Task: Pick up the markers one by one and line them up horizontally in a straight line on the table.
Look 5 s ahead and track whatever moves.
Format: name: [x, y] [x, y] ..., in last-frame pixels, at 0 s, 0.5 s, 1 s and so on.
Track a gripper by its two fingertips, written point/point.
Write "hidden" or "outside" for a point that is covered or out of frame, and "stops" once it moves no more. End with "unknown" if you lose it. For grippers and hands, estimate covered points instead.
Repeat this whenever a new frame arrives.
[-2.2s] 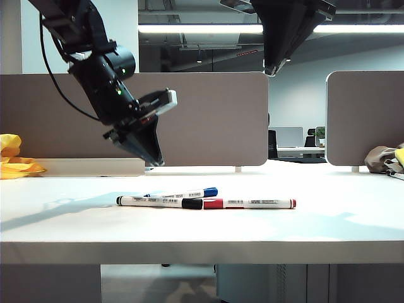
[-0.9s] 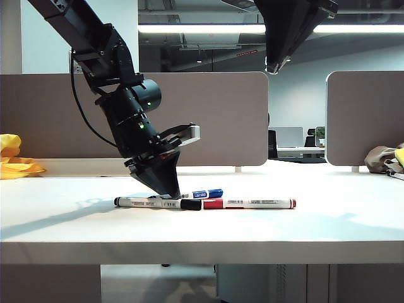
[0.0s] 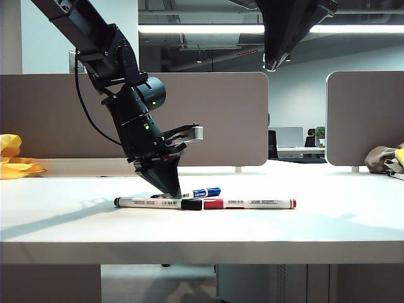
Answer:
blue-capped marker: [186, 196] [165, 166] [130, 145] [93, 132] [74, 126] [67, 124] [60, 119] [60, 118] [49, 151] [39, 177] [51, 187]
robot's left gripper: [177, 201]/[181, 201] [158, 170]/[162, 170] [126, 139]/[129, 139] [83, 126]/[84, 126] [69, 128]/[71, 129] [62, 129]/[63, 130] [37, 123]/[38, 122] [47, 119]/[48, 119] [24, 151]/[23, 151] [23, 178]/[20, 178] [40, 189]/[37, 190]
robot's right gripper: [269, 69]/[270, 69] [266, 68]/[267, 68] [259, 66]/[260, 66] [230, 53]/[231, 54] [222, 48]/[223, 48] [212, 40]/[213, 41] [213, 40]/[214, 41] [212, 40]/[213, 41] stops

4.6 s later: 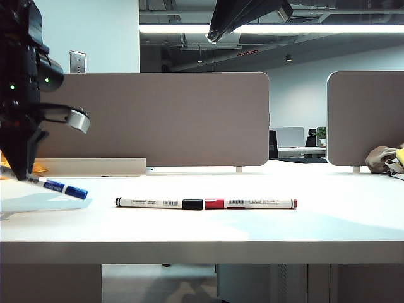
blue-capped marker: [38, 181] [54, 189] [66, 203] [66, 203] [66, 203] [69, 202] stops
robot's left gripper: [25, 181]/[22, 181] [43, 190]/[40, 191] [55, 208]/[53, 209] [56, 209]/[51, 211] [53, 209]/[46, 212] [47, 199]/[45, 200] [50, 183]/[48, 184] [52, 181]/[51, 183] [72, 192]/[71, 194] [73, 193]/[72, 195] [77, 187]/[77, 189]

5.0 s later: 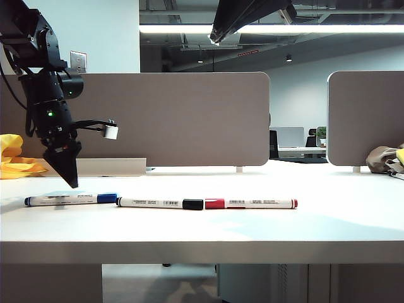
robot's left gripper: [77, 187]/[77, 189] [102, 178]/[103, 179] [98, 182]/[98, 184] [99, 179]/[99, 184] [100, 178]/[101, 182] [100, 178]/[101, 182] [100, 178]/[101, 182] [100, 178]/[101, 182] [97, 178]/[98, 184] [77, 193]/[71, 198] [82, 189]/[78, 197]

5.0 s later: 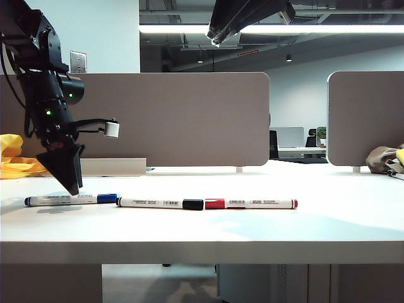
blue-capped marker: [71, 200] [72, 199] [61, 201] [59, 201] [72, 169] [73, 159] [56, 163] [50, 174] [61, 183] [71, 194] [75, 198]
robot's left gripper: [82, 189]/[78, 198] [77, 204]/[77, 206] [60, 210]/[59, 211] [59, 210]/[57, 211] [72, 180]/[71, 182] [82, 160]/[80, 162] [57, 168]/[53, 170] [54, 181]/[49, 181] [64, 191]/[59, 193] [76, 198]/[72, 199] [79, 203]/[76, 205]

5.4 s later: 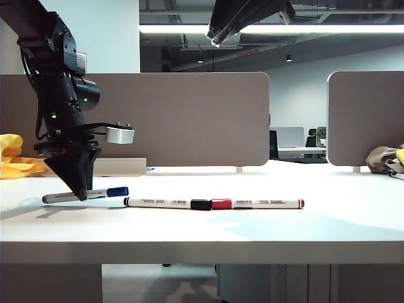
blue-capped marker: [85, 195] [79, 196] [76, 200] [74, 203] stops
robot's left gripper: [91, 200]/[88, 202] [85, 201]/[81, 203] [83, 207]/[78, 209] [83, 207]/[76, 210] [82, 206]/[70, 212] [82, 189]/[71, 194] [77, 118]/[72, 122] [68, 33]/[69, 33] outside outside outside
robot's right gripper: [210, 36]/[215, 41] [210, 36]/[215, 41] [210, 36]/[215, 41] [210, 36]/[215, 41] [210, 36]/[215, 41] [210, 36]/[215, 41] [210, 36]/[215, 41] [210, 36]/[215, 41] [210, 36]/[215, 41] [210, 36]/[215, 41] outside

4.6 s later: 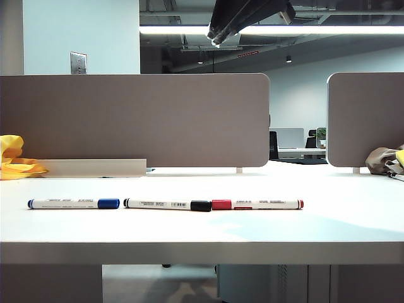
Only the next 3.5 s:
robot's right gripper: [211, 36]/[216, 41] outside outside outside outside outside outside outside

